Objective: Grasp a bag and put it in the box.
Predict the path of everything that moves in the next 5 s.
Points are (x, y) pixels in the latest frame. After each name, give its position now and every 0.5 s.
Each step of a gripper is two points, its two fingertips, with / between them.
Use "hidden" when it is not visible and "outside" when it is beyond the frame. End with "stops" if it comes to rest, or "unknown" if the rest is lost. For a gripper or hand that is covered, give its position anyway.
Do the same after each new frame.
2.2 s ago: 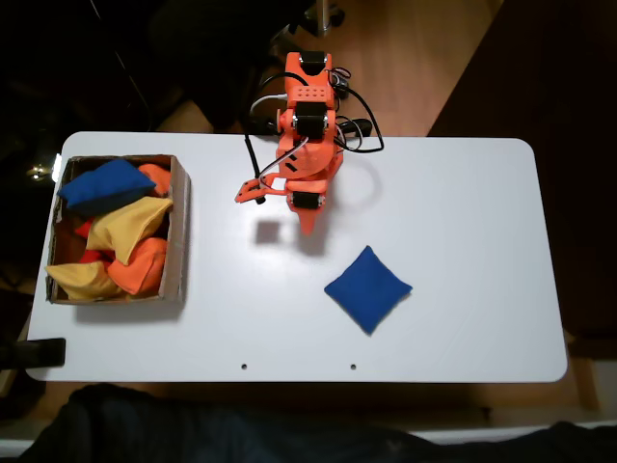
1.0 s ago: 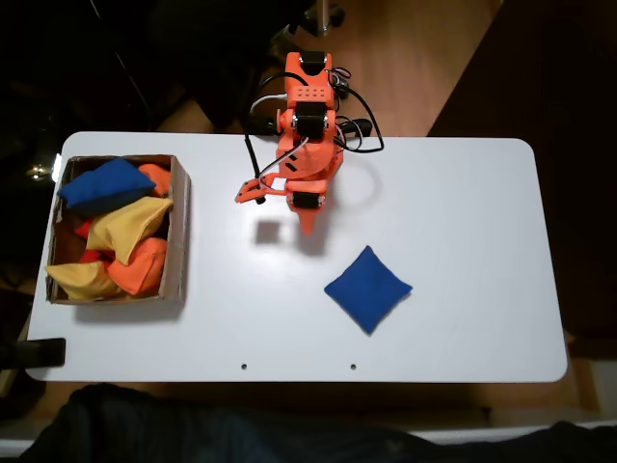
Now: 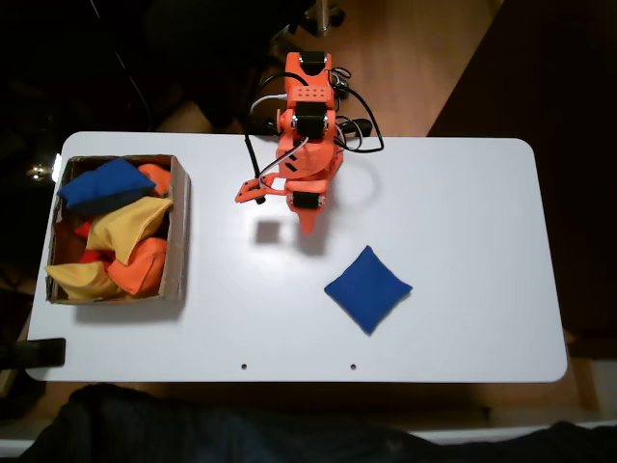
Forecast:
gripper: (308, 233)/(308, 233) (308, 233)/(308, 233) (308, 233)/(308, 233) (308, 233)/(308, 233) (308, 233)/(308, 233) (309, 233)/(309, 233) (310, 235)/(310, 235) (310, 238)/(310, 238) (310, 243)/(310, 243) (310, 251)/(310, 251) (313, 260)/(313, 260)

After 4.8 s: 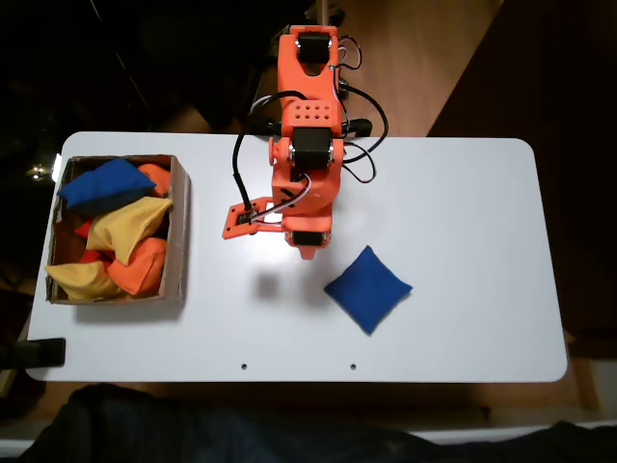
gripper: (310, 256)/(310, 256) (318, 265)/(318, 265) (340, 264)/(340, 264) (356, 260)/(356, 260) (367, 261)/(367, 261) (375, 270)/(375, 270) (370, 281)/(371, 281) (365, 283)/(378, 296) (359, 275)/(384, 301) (358, 272)/(384, 299) (360, 275)/(388, 306)

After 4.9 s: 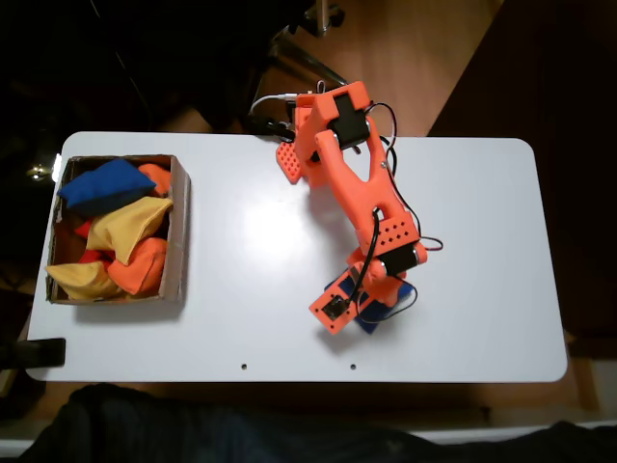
blue bean bag: (368, 290) (367, 290) (366, 289) (362, 285) (355, 273) (354, 271) (357, 275) (346, 275) (282, 256) (195, 222) (141, 201)
gripper: (360, 274)/(386, 304) (361, 275)/(389, 308) (359, 272)/(387, 305) (359, 268)/(376, 288) (358, 265)/(362, 269) (357, 263)/(360, 266) (360, 264)/(363, 267) (353, 266)/(355, 269) (299, 241)/(300, 244) (208, 209)/(207, 212) (144, 177)/(141, 179)

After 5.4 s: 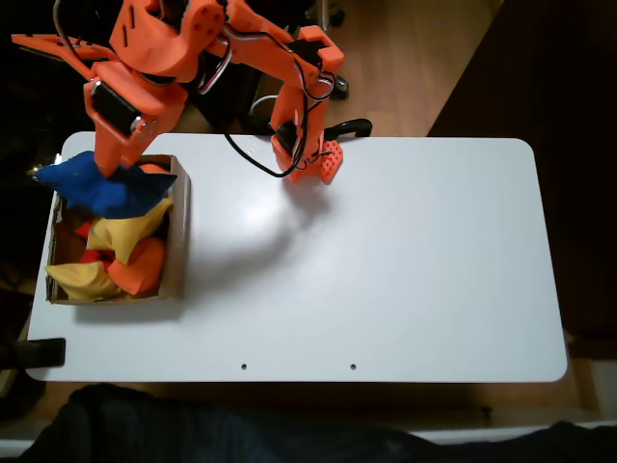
blue bean bag: (104, 186) (85, 200) (66, 213) (60, 227) (63, 241) (69, 250) (84, 259) (101, 266) stops
gripper: (116, 174)/(112, 176) (88, 192)/(83, 193) (67, 205)/(62, 205) (60, 217)/(54, 218) (61, 233)/(56, 234) (55, 245)/(50, 246) (78, 248)/(73, 249) (96, 249)/(79, 256) (96, 242)/(61, 255) (116, 247)/(64, 266) (147, 254)/(116, 263)

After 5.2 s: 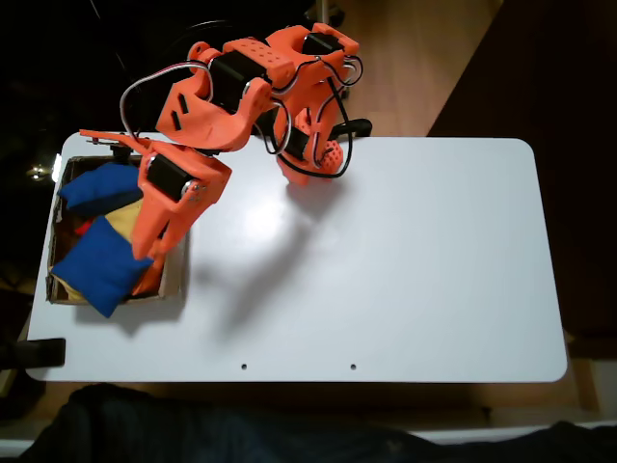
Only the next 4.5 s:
gripper: (160, 256)/(141, 260) (216, 264)/(216, 264) (276, 264)/(276, 264) (308, 257)/(308, 257) (313, 252)/(313, 252) (315, 243)/(315, 243) (311, 238)/(311, 238) stops

